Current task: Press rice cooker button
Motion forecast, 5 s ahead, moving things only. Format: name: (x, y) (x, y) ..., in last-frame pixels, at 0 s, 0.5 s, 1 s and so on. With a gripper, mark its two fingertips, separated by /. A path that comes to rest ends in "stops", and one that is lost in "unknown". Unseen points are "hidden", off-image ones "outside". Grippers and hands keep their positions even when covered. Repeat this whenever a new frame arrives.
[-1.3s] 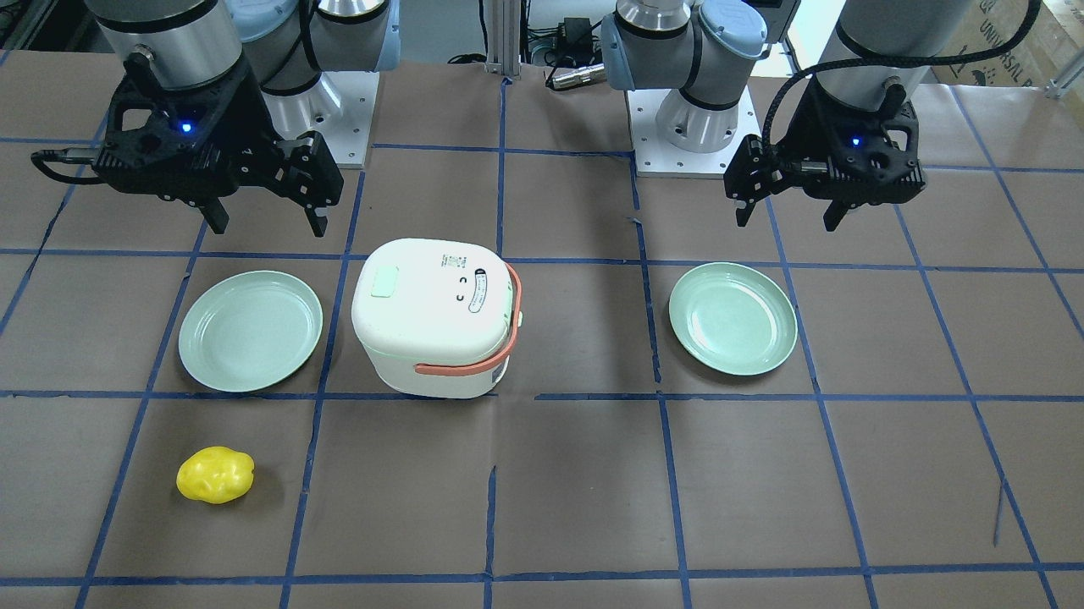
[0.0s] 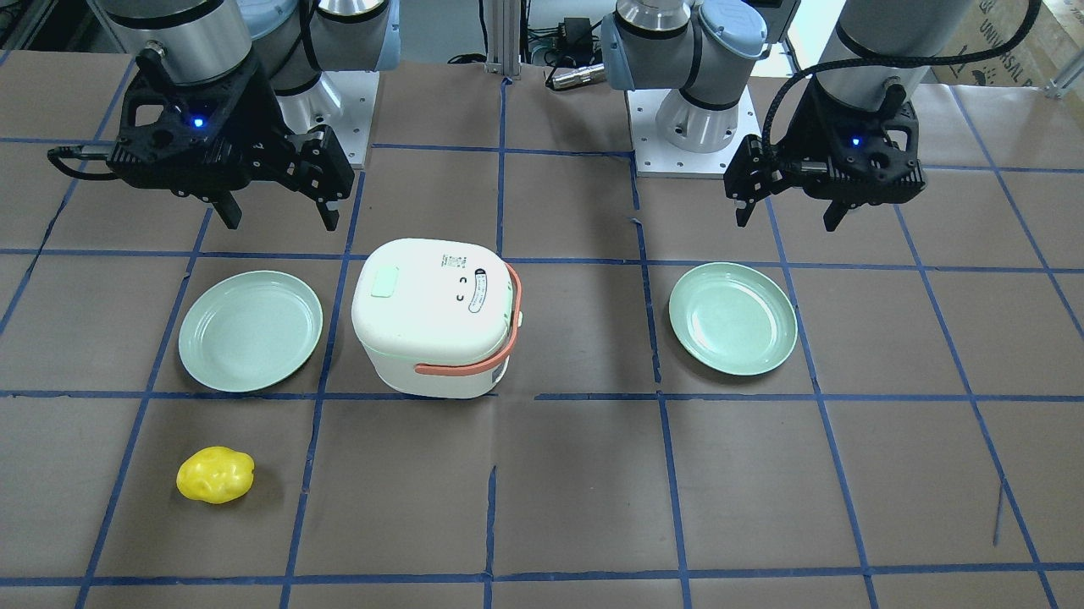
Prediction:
robot's right gripper: (331, 224)/(240, 224) (381, 213)/(294, 211) (409, 218)/(347, 217) (380, 237)/(374, 237) (378, 252)/(372, 252) (382, 263)/(376, 263) (384, 269)/(378, 269) (386, 271)/(378, 271) stops

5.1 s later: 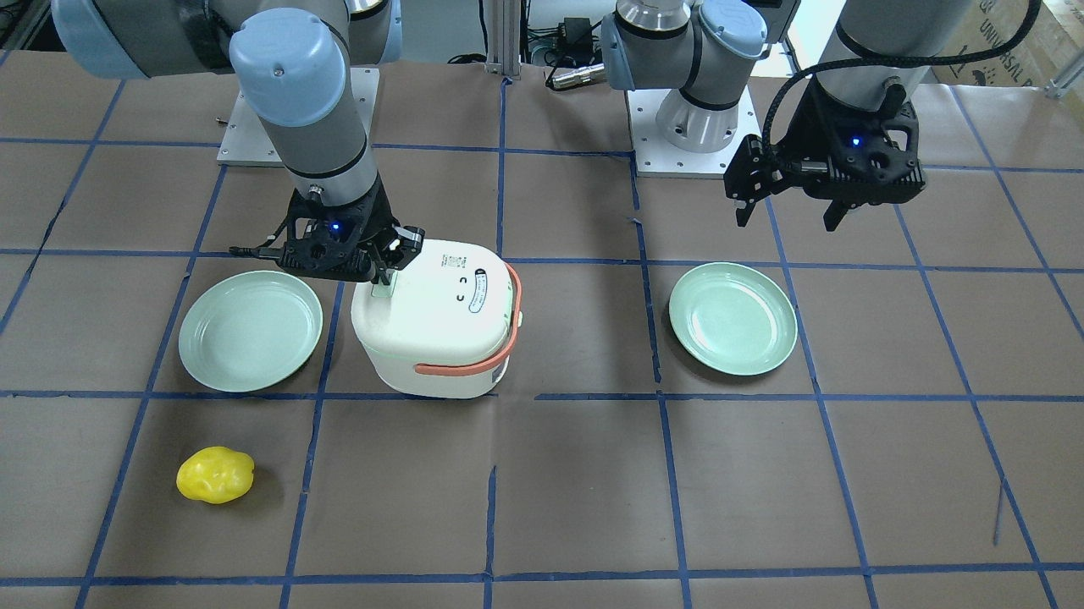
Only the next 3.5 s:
white rice cooker lid: (434, 298) (440, 275) (468, 264) (495, 257) stops
robot's right gripper: (385, 277)/(377, 277) (386, 256)/(349, 252) (337, 240)/(257, 233) (317, 241)/(228, 234) (319, 242)/(232, 234) (324, 240)/(238, 233) stops

